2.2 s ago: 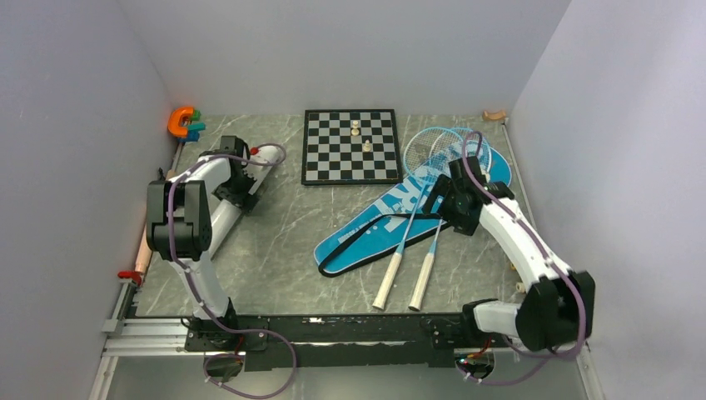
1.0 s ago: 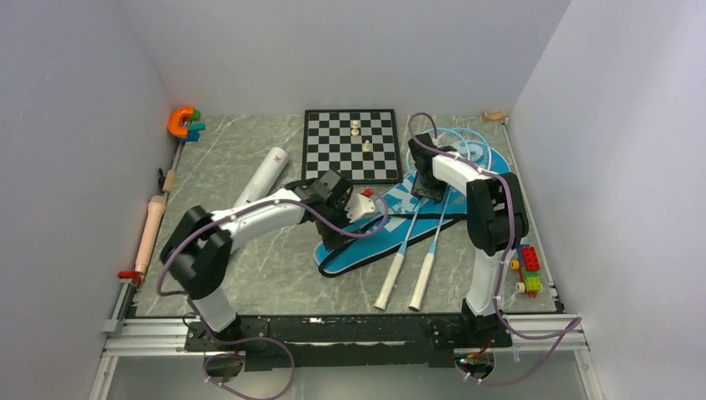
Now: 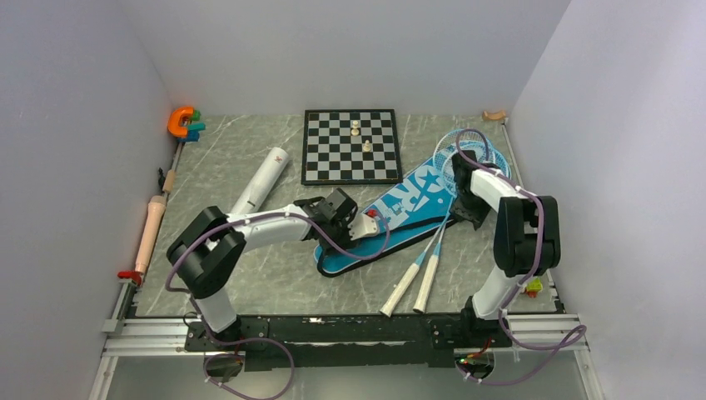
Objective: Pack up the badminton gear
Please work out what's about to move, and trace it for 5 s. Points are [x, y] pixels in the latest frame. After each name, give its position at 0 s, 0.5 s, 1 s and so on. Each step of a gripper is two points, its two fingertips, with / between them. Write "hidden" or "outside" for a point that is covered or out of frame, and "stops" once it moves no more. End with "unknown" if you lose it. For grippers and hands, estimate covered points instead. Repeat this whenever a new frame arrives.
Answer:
blue and black racket bag: [417, 207] [417, 207] [417, 207] [417, 206] [417, 205] [416, 204] [411, 206] [403, 209] [398, 211] [394, 211] [390, 213]
blue badminton racket: [447, 212] [447, 212] [447, 212] [447, 213] [448, 213] [448, 214] [447, 218] [442, 224] stops
blue badminton racket: [448, 212] [448, 212] [448, 212] [448, 212] [448, 212] [448, 213] [445, 218] [439, 226] [435, 230] [432, 231] [438, 235]
robot's left gripper: [332, 233]/[336, 252] [325, 216]/[332, 246] [360, 243]/[360, 272] [370, 240]/[370, 262] [369, 248]/[370, 258] [369, 251]/[369, 251] [360, 226]/[360, 226] [347, 215]/[347, 215] [345, 217]/[346, 217] [344, 218]/[344, 218] [335, 228]/[336, 229]
robot's right gripper: [462, 221]/[476, 228] [440, 210]/[455, 218] [443, 212]/[455, 219] [441, 217]/[451, 222] [443, 219]/[451, 224] [447, 219]/[455, 224] [453, 223]/[464, 230] [420, 195]/[436, 215] [399, 219]/[410, 245] [403, 213]/[408, 235] [412, 223]/[412, 224]

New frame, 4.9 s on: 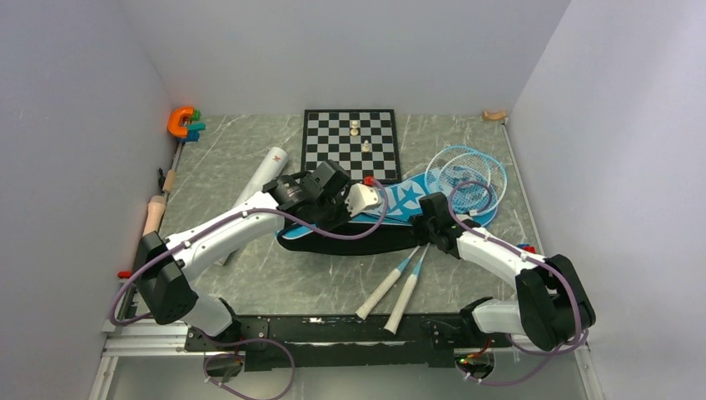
blue and black racket bag: [392, 212] [387, 216] [383, 217] [379, 219] [371, 221] [351, 221] [339, 232] [321, 230] [311, 227] stops
blue badminton racket: [437, 228] [445, 229] [462, 235] stops
blue badminton racket: [434, 234] [449, 238] [465, 243] stops
robot's left gripper: [337, 224]/[337, 224] [333, 215]/[339, 247] [371, 213]/[374, 246] [370, 208]/[373, 237] [365, 221]/[365, 222] [360, 207]/[360, 208] [339, 219]/[339, 219] [312, 208]/[313, 208] [313, 212]/[313, 212] [316, 217]/[316, 217] [315, 223]/[316, 223]
robot's right gripper: [411, 220]/[412, 227] [418, 219]/[418, 219] [411, 215]/[411, 216] [402, 213]/[402, 213] [393, 201]/[399, 212] [404, 168]/[418, 191] [407, 171]/[424, 195] [419, 186]/[436, 209] [394, 212]/[409, 232] [399, 207]/[406, 220] [405, 211]/[405, 211]

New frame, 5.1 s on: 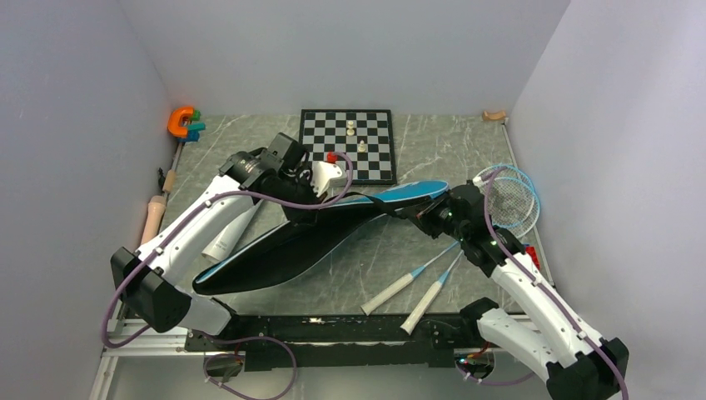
blue and black racket bag: [311, 232] [317, 236] [315, 236] [303, 233] [296, 234] [274, 223] [232, 196] [234, 200] [238, 202] [242, 202] [246, 202]
blue badminton racket: [463, 238] [463, 238] [463, 238] [463, 238] [463, 238] [463, 238] [450, 237] [397, 255] [347, 274] [328, 287] [316, 277]
robot's left gripper: [315, 223]/[316, 224] [316, 236]/[316, 237] [310, 235]/[311, 236] [301, 222]/[301, 223] [293, 220]/[293, 221] [272, 206]/[272, 207] [215, 185]/[216, 185] [226, 198]/[226, 198] [242, 199]/[243, 199] [249, 198]/[249, 198] [251, 191]/[252, 191]
robot's right gripper: [406, 210]/[406, 210] [412, 203]/[413, 206] [428, 184]/[444, 211] [456, 224]/[472, 247] [456, 241]/[462, 250] [450, 242]/[457, 250] [444, 244]/[445, 244] [396, 238]/[397, 238] [353, 288]/[353, 288] [333, 297]/[333, 297] [314, 276]/[314, 276]

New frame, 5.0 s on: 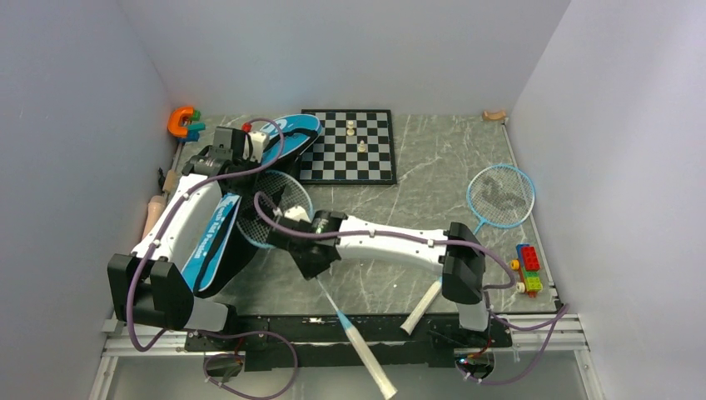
blue and black racket bag: [246, 202] [251, 203] [260, 202] [265, 200] [271, 204] [274, 208] [271, 208] [267, 206] stops
blue badminton racket: [316, 276] [309, 256] [299, 232] [293, 209] [294, 209] [295, 212] [290, 213] [282, 209] [276, 207] stops
blue badminton racket: [468, 243] [468, 243] [468, 243] [468, 243] [468, 243] [468, 243] [468, 243] [468, 243] [468, 243] [460, 242] [432, 240]
white shuttlecock tube: hidden hidden [245, 204] [240, 204] [242, 206] [243, 206] [239, 204] [232, 203] [224, 202] stops
robot's left gripper: [252, 191]/[252, 191] [260, 195]/[261, 195] [272, 197]/[273, 197] [277, 199]/[278, 199] [280, 196]/[281, 196] [281, 199]/[281, 199] [274, 194]/[274, 194] [257, 184]/[257, 184] [257, 186]/[258, 186] stops
robot's right gripper: [314, 273]/[314, 273] [303, 245]/[304, 245] [291, 217]/[291, 217] [290, 193]/[291, 193] [291, 186]/[294, 187] [282, 187]/[297, 192] [317, 175]/[348, 183] [449, 229]/[472, 249] [459, 256]/[468, 264] [453, 253]/[453, 254] [425, 250]/[425, 250]

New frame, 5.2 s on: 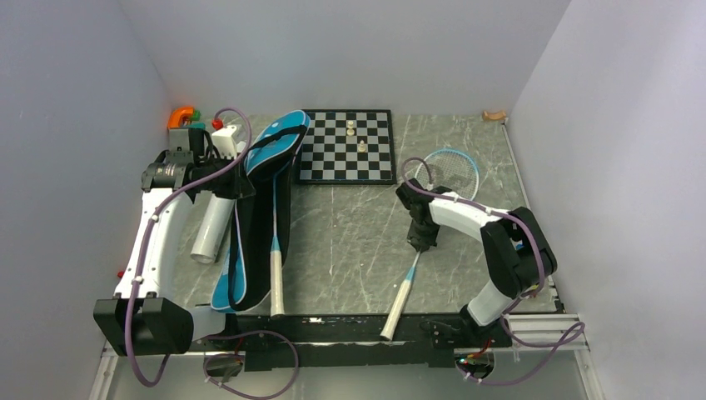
blue and black racket bag: [263, 208] [263, 208] [263, 209] [263, 213] [264, 217] [264, 217] [263, 219] [262, 222] [260, 226] stops
blue badminton racket: [275, 211] [275, 211] [275, 212] [276, 215] [277, 217] [277, 217] [276, 221] [275, 224] [272, 229] [273, 232] [275, 236]
blue badminton racket: [424, 239] [417, 238] [418, 238] [417, 237] [402, 241] [343, 281] [327, 276] [305, 257] [293, 244] [284, 232] [282, 232]
white shuttlecock tube: [221, 202] [221, 202] [221, 202] [220, 202] [218, 202] [218, 202] [213, 202] [204, 201] stops
robot's left gripper: [254, 191]/[255, 191] [254, 191]/[255, 191] [254, 192]/[254, 192] [254, 195]/[254, 195] [256, 200]/[256, 200] [256, 200]/[256, 200] [257, 204]/[257, 204] [258, 208]/[258, 208] [258, 212]/[258, 212] [259, 214]/[260, 214] [260, 219]/[260, 219]
robot's right gripper: [420, 251]/[421, 251] [399, 243]/[427, 249] [411, 229]/[429, 234] [418, 230]/[418, 230] [405, 234]/[405, 234] [347, 285]/[348, 285] [324, 282]/[324, 282] [301, 251]/[301, 251] [281, 242]/[281, 242] [279, 208]/[279, 208] [277, 222]/[280, 222]

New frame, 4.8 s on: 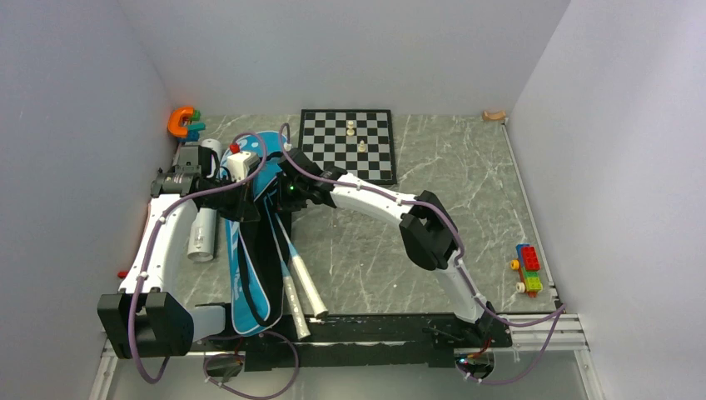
blue and black racket bag: [260, 229] [262, 234] [264, 235] [264, 235] [265, 239] [277, 251] [298, 262] [307, 268] [330, 275] [354, 287] [361, 288]
blue badminton racket: [274, 233] [277, 239] [277, 240] [277, 240] [280, 244] [285, 254] [300, 263] [308, 271] [329, 276] [353, 285] [360, 287]
blue badminton racket: [280, 225] [283, 239] [284, 240] [284, 240] [287, 244] [292, 251] [306, 260] [313, 269] [333, 275] [357, 285] [365, 287]
robot's left gripper: [260, 217]/[260, 217] [261, 221]/[262, 221] [263, 221]/[263, 222] [263, 222]/[263, 222] [264, 224]/[265, 224] [268, 236]/[275, 241] [291, 234]/[303, 249] [304, 239]/[314, 261] [326, 246]/[334, 271] [365, 260]/[364, 288] [366, 267]/[366, 296]
robot's right gripper: [275, 210]/[275, 210] [281, 225]/[294, 227] [302, 201]/[317, 206] [291, 217]/[305, 221] [289, 222]/[289, 222] [300, 210]/[300, 210] [310, 219]/[310, 219] [312, 233]/[312, 233] [336, 237]/[336, 237] [376, 256]/[376, 256] [384, 256]/[384, 256]

